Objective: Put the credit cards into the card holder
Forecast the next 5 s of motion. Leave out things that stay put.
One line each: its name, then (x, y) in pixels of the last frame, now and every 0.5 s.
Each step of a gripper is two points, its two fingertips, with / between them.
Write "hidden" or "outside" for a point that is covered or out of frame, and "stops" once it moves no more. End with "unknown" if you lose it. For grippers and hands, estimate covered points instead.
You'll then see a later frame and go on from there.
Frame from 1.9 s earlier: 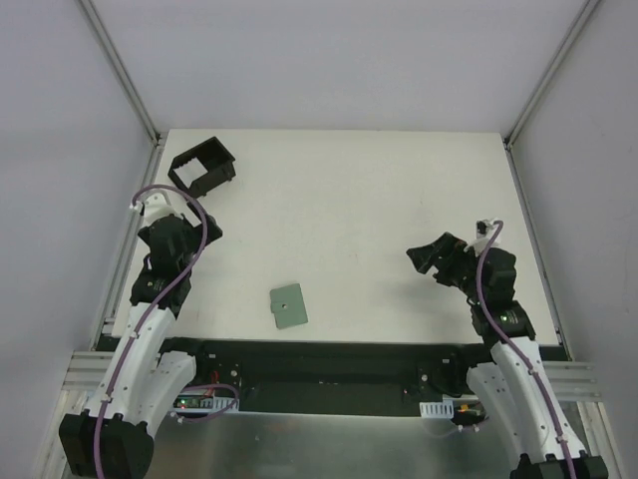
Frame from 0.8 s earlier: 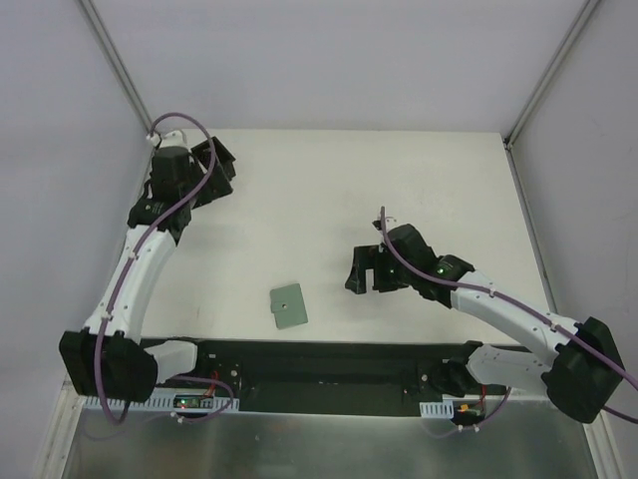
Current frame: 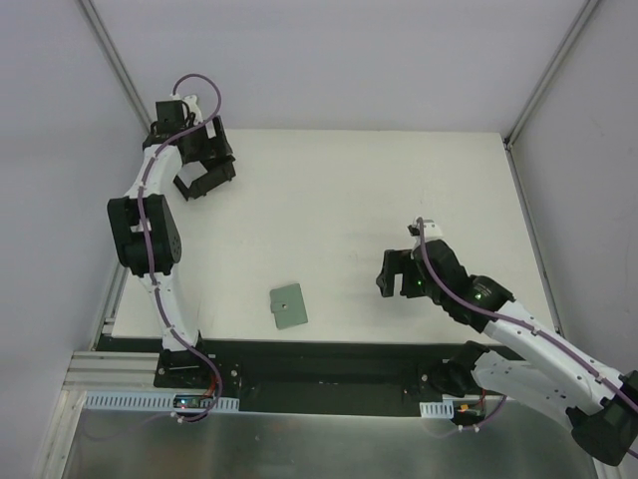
black tray holding white cards: (202, 167) (202, 167) (206, 169) (230, 183) (265, 200) (288, 212) (301, 218) (301, 218) (301, 218) (306, 217) (323, 221)
robot's left gripper: (203, 155)/(232, 149) (213, 155)/(239, 150) (221, 168)/(246, 162) (254, 188)/(279, 185) (292, 209)/(317, 207) (326, 223)/(352, 222) (319, 199)/(347, 201) (248, 236)/(280, 232) (236, 253)/(268, 247) (238, 264)/(270, 259) (242, 274)/(272, 269)
robot's right gripper: (378, 280)/(411, 276) (382, 284)/(415, 281) (382, 285)/(415, 281) (383, 288)/(415, 286) (390, 290)/(422, 292) (397, 289)/(429, 296) (389, 287)/(420, 294) (339, 238)/(371, 245) (319, 231)/(350, 235) (336, 224)/(367, 226) (355, 229)/(386, 226)

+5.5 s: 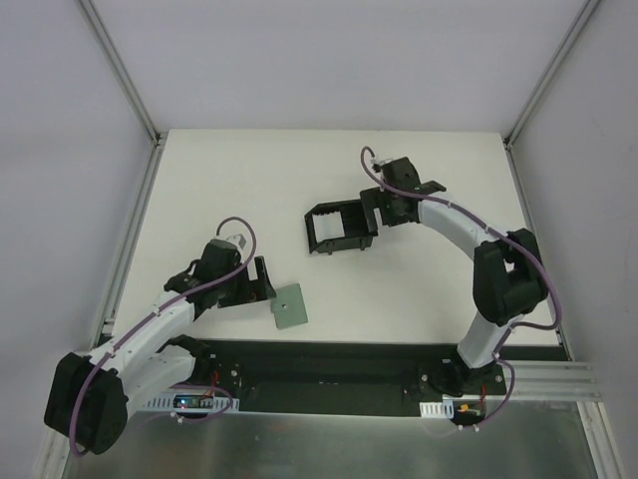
green card holder: (288, 305) (288, 305) (288, 305) (294, 303) (302, 300) (307, 302) (306, 302) (308, 301) (309, 300) (310, 295) (310, 290)
robot's left gripper: (245, 299)/(275, 293) (250, 287)/(280, 284) (270, 274)/(297, 274) (275, 283)/(295, 284) (280, 301)/(295, 301) (272, 299)/(297, 298) (285, 289)/(303, 289) (292, 293)/(299, 293) (295, 289)/(306, 289) (291, 279)/(305, 282) (303, 277)/(314, 281)
robot's right gripper: (371, 225)/(401, 217) (347, 267)/(369, 268) (299, 319)/(313, 323) (285, 316)/(296, 323) (309, 293)/(321, 300) (319, 289)/(335, 293) (309, 314)/(324, 314) (309, 313)/(322, 316) (308, 313)/(320, 316) (309, 305)/(319, 308) (313, 301)/(322, 304)

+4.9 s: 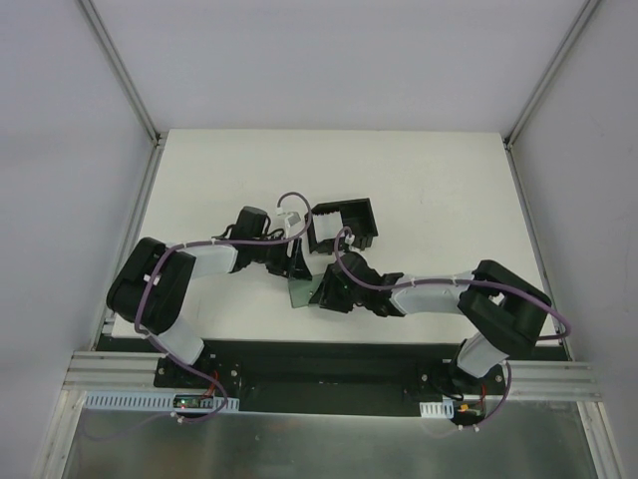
green card holder: (310, 289) (311, 294) (313, 298) (317, 308) (315, 310) (313, 311) (313, 310) stops
robot's left gripper: (301, 273)/(312, 277) (302, 285)/(308, 287) (305, 292)/(305, 292) (308, 301)/(308, 301) (308, 299)/(309, 299) (305, 298)/(306, 298) (303, 297)/(304, 297) (303, 297)/(303, 297) stops
robot's right gripper: (312, 301)/(321, 304) (316, 301)/(325, 304) (319, 303)/(329, 305) (325, 304)/(336, 301) (314, 315)/(323, 312) (310, 318)/(313, 317) (309, 314)/(317, 312) (304, 316)/(317, 312) (316, 313)/(316, 313) (323, 310)/(323, 310) (340, 308)/(340, 308)

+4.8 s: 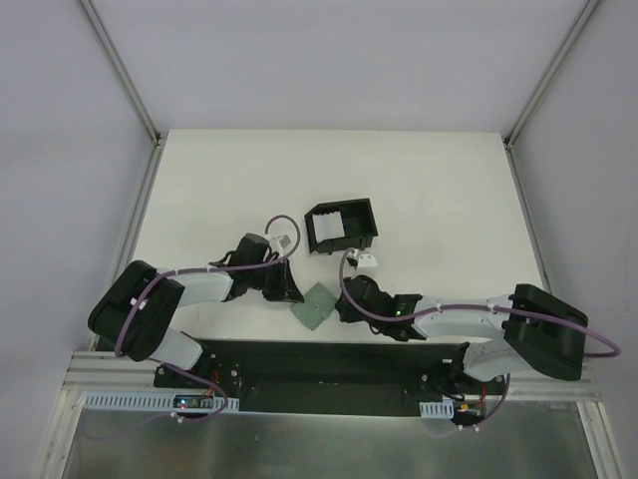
green card holder: (314, 306) (312, 305) (307, 305) (302, 305) (300, 308) (298, 310) (297, 314) (296, 316) (301, 310) (304, 305) (303, 305)
robot's left gripper: (299, 299)/(300, 298) (299, 296)/(300, 296) (300, 295)/(301, 295) (300, 291)/(301, 291) (303, 289)/(303, 289) (301, 289)/(301, 289) (301, 291)/(302, 291) (299, 294)/(299, 294) (290, 292)/(291, 292) (286, 298)/(286, 298) (279, 299)/(284, 300)
robot's right gripper: (336, 305)/(336, 305) (322, 303)/(330, 301) (313, 313)/(320, 310) (305, 316)/(309, 315) (298, 318)/(298, 318) (295, 317)/(295, 317) (288, 319)/(288, 319) (293, 321)/(294, 321) (293, 316)/(304, 312) (298, 302)/(315, 298) (286, 306)/(306, 302)

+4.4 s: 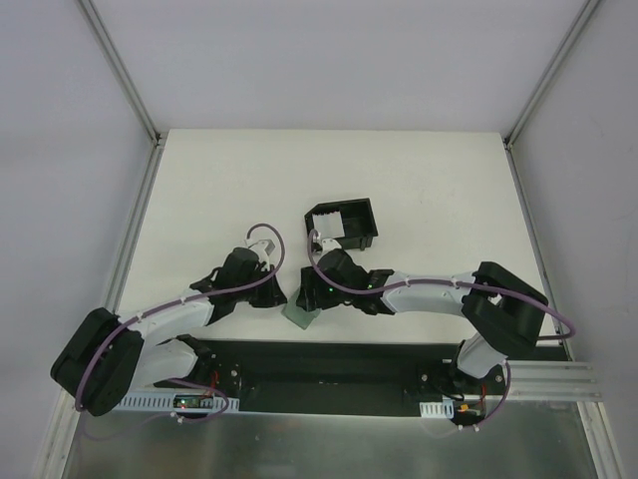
green card holder: (304, 305) (304, 305) (303, 304) (300, 308) (296, 312) (294, 314) (292, 316) (293, 313) (297, 308) stops
robot's left gripper: (286, 299)/(287, 299) (280, 300)/(283, 300) (273, 297)/(290, 298) (291, 301)/(305, 302) (299, 310)/(307, 310) (292, 310)/(298, 310) (287, 311)/(295, 311) (285, 307)/(293, 308) (294, 300)/(295, 300) (298, 297)/(299, 298) (299, 297)/(299, 297)
robot's right gripper: (298, 302)/(314, 298) (286, 305)/(305, 301) (311, 308)/(332, 304) (312, 301)/(329, 301) (304, 300)/(312, 303) (302, 302)/(310, 305) (302, 302)/(310, 305) (301, 303)/(309, 306) (312, 310)/(322, 310) (310, 311)/(325, 301) (303, 313)/(317, 301)

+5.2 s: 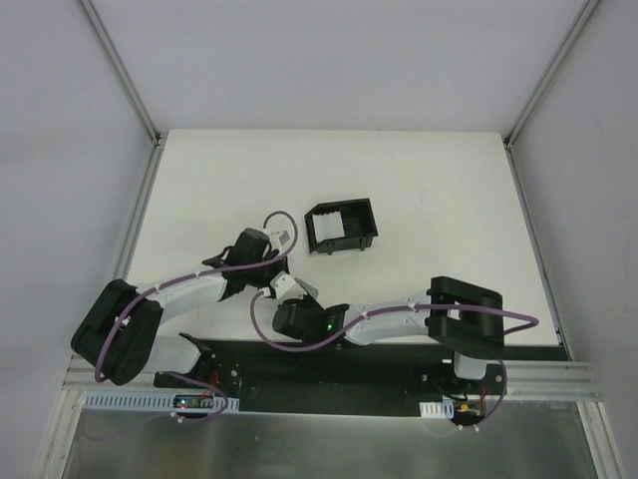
robot's right gripper: (303, 309)/(308, 304) (307, 300)/(307, 300) (309, 298)/(309, 298) (334, 283)/(334, 283) (312, 300)/(320, 296) (310, 313)/(317, 308) (304, 315)/(309, 312) (299, 316)/(299, 316) (297, 327)/(297, 327) (317, 326)/(320, 325) (343, 314)/(347, 312)

